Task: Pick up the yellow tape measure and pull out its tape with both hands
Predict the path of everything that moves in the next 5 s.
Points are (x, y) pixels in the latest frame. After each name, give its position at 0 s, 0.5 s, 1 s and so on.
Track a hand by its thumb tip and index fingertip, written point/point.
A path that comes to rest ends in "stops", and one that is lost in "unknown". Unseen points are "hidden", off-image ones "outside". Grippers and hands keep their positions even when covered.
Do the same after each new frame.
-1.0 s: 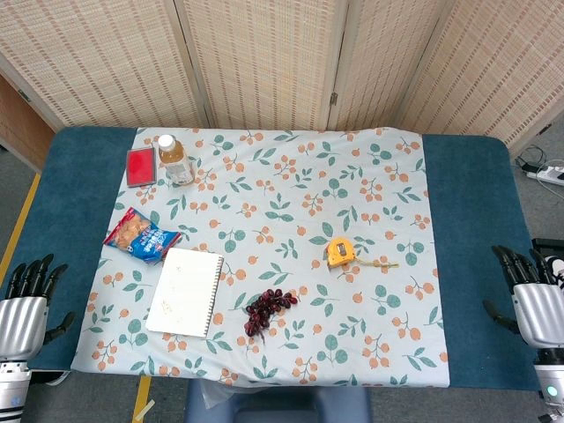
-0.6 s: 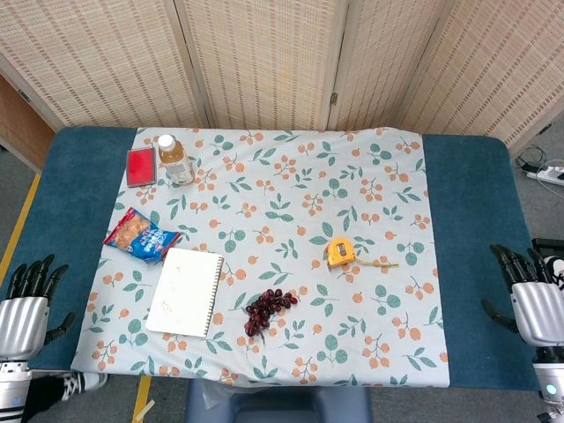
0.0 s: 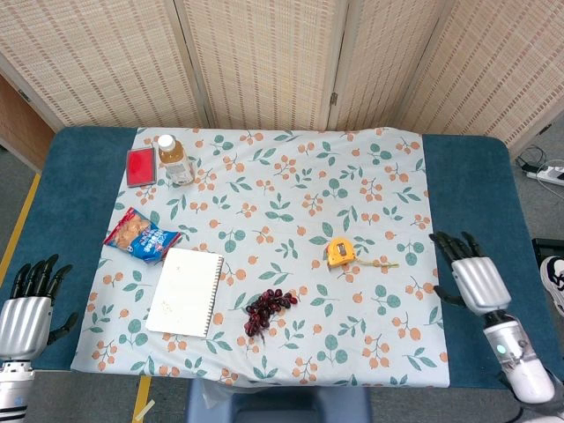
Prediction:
yellow tape measure: (340, 252) (340, 252) (340, 252) (338, 251) (331, 247) (300, 244) (274, 245) (263, 247) (262, 250) stops
left hand: (77, 313)/(71, 265) (72, 315)/(67, 266) (70, 317)/(63, 270) (72, 314)/(65, 266) (109, 290)/(104, 242) (187, 269)/(191, 216) (237, 267)/(249, 214) (259, 266)/(272, 214) stops
right hand: (434, 287)/(430, 235) (366, 268)/(347, 225) (351, 267)/(330, 227) (344, 265)/(329, 233) (333, 260)/(323, 230) (300, 259)/(296, 226) (272, 261)/(270, 228) (263, 264)/(262, 229) (262, 266)/(260, 233) stops

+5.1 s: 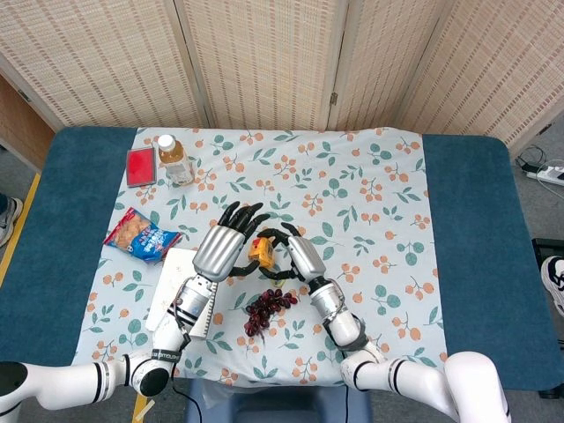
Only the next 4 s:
yellow tape measure: (261, 252) (262, 251) (265, 250) (267, 247) (267, 245) (269, 243) (281, 242) (304, 243) (340, 246)
left hand: (258, 262)/(270, 215) (256, 260)/(266, 220) (254, 255)/(262, 225) (252, 251)/(254, 238) (253, 247)/(254, 242) (249, 242)/(251, 237) (227, 230)/(228, 225) (193, 215)/(193, 209) (159, 204)/(159, 197)
right hand: (261, 268)/(258, 234) (262, 266)/(259, 234) (262, 265)/(261, 233) (265, 262)/(263, 230) (264, 260)/(263, 228) (266, 258)/(265, 226) (280, 257)/(279, 225) (303, 258)/(302, 227) (339, 261)/(340, 229)

